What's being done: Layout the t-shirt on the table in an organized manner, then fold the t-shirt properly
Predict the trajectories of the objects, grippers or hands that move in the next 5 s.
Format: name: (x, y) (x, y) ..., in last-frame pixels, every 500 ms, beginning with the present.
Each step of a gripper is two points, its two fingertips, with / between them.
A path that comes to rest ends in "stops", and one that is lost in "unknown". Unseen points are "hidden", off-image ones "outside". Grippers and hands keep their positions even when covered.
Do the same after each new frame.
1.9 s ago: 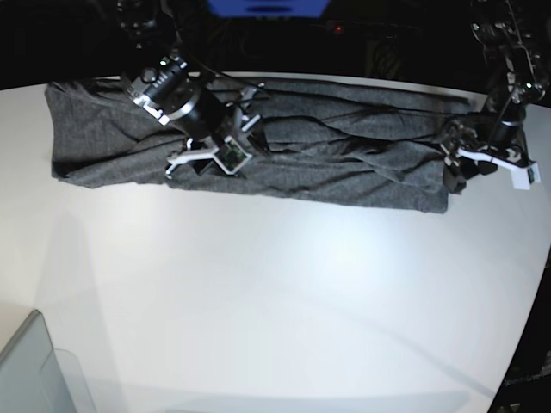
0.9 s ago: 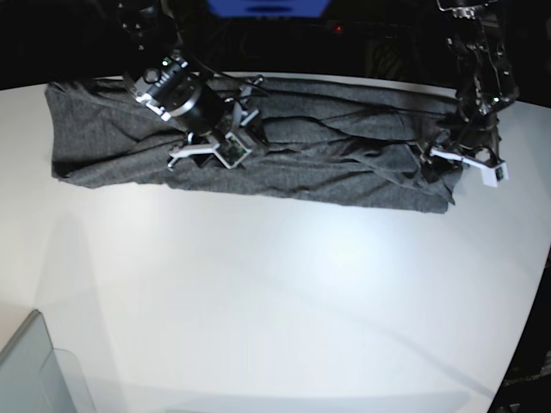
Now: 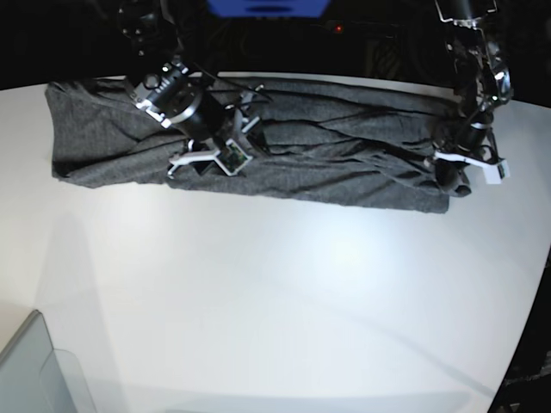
grey t-shirt: (257, 139) (293, 139) (293, 139) (262, 139) (246, 138) stops
robot's left gripper: (444, 168)/(441, 170) (493, 159)/(490, 161) (473, 186)/(469, 188) (359, 176)/(354, 175) (276, 185)/(270, 184) (262, 180)/(256, 178) (249, 179)/(236, 175) (336, 193)/(322, 192) (338, 155)/(326, 155) (255, 121)/(245, 114) (343, 183)/(332, 181)
robot's right gripper: (266, 153)/(245, 171) (263, 152)/(242, 170) (243, 157)/(222, 174) (238, 158)/(217, 174) (221, 173)/(199, 188) (188, 196)/(164, 208) (188, 196)/(164, 207) (186, 196)/(162, 208) (187, 196)/(163, 208) (166, 202)/(142, 211) (135, 206)/(110, 211)

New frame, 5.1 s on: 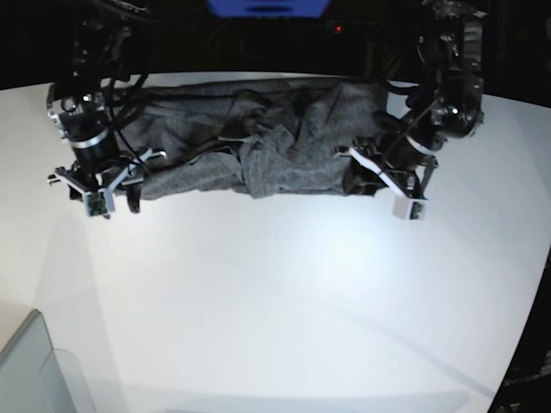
grey t-shirt: (243, 138) (243, 138) (243, 138) (243, 139) (244, 144) (246, 147) (256, 152) (264, 156) (278, 157) (300, 157) (325, 157)
robot's left gripper: (354, 187)/(343, 186) (279, 131)/(268, 123) (271, 132)/(261, 123) (336, 167)/(325, 163) (329, 186)/(319, 184) (332, 186)/(322, 183) (349, 192)/(339, 191) (357, 195)/(346, 194) (431, 195)/(420, 197) (438, 175)/(428, 178) (409, 170)/(399, 171)
robot's right gripper: (136, 207)/(111, 212) (133, 207)/(108, 211) (86, 213)/(62, 211) (107, 177)/(69, 175) (130, 137)/(95, 134) (140, 153)/(108, 149) (132, 151)/(126, 150) (132, 154)/(130, 153) (160, 189)/(158, 189) (268, 183)/(266, 185) (359, 200)/(357, 201)

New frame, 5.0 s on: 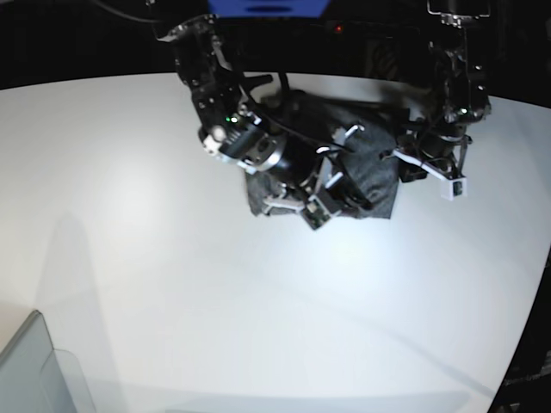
grey t-shirt: (325, 157) (336, 157) (339, 158) (334, 159) (334, 159) (334, 159) (338, 154) (347, 148) (352, 145) stops
robot's left gripper: (409, 170)/(399, 171) (407, 156)/(398, 158) (407, 152)/(397, 154) (408, 151)/(398, 152) (408, 151)/(398, 153) (408, 152)/(398, 153) (449, 147)/(439, 149) (505, 137)/(496, 142) (505, 137)/(496, 142) (491, 152)/(471, 164) (413, 149)/(384, 161)
robot's right gripper: (359, 200)/(357, 201) (391, 214)/(390, 216) (433, 206)/(427, 213) (405, 236)/(379, 256) (342, 174)/(315, 189) (353, 156)/(348, 160) (364, 163)/(362, 164) (404, 119)/(403, 121) (429, 75)/(415, 102) (364, 141)/(340, 167) (298, 160)/(266, 180)

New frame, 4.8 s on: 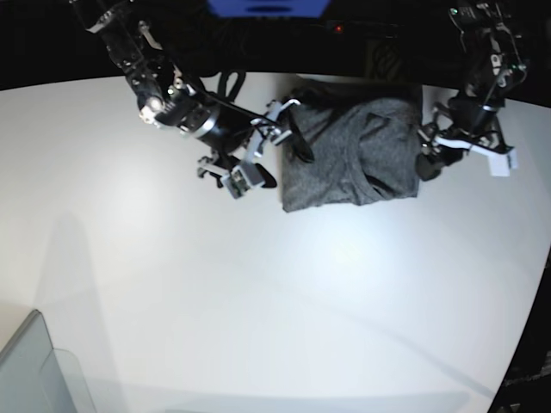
grey t-shirt: (351, 143) (351, 143) (349, 143) (333, 158) (297, 184) (259, 193) (253, 198) (256, 201) stops
robot's left gripper: (444, 162)/(423, 174) (421, 140)/(391, 154) (418, 149)/(386, 160) (375, 181)/(370, 180) (272, 228)/(270, 222) (221, 228)/(221, 216) (247, 245)/(243, 233) (270, 324)/(260, 288) (463, 204)/(463, 204) (472, 39)/(472, 39) (387, 25)/(387, 25)
robot's right gripper: (310, 158)/(278, 179) (294, 156)/(262, 176) (280, 165)/(248, 182) (158, 221)/(124, 224) (88, 221)/(57, 215) (48, 203)/(19, 193) (51, 204)/(22, 194) (51, 204)/(22, 194) (41, 167)/(34, 163) (31, 87)/(30, 87) (115, 34)/(115, 34)

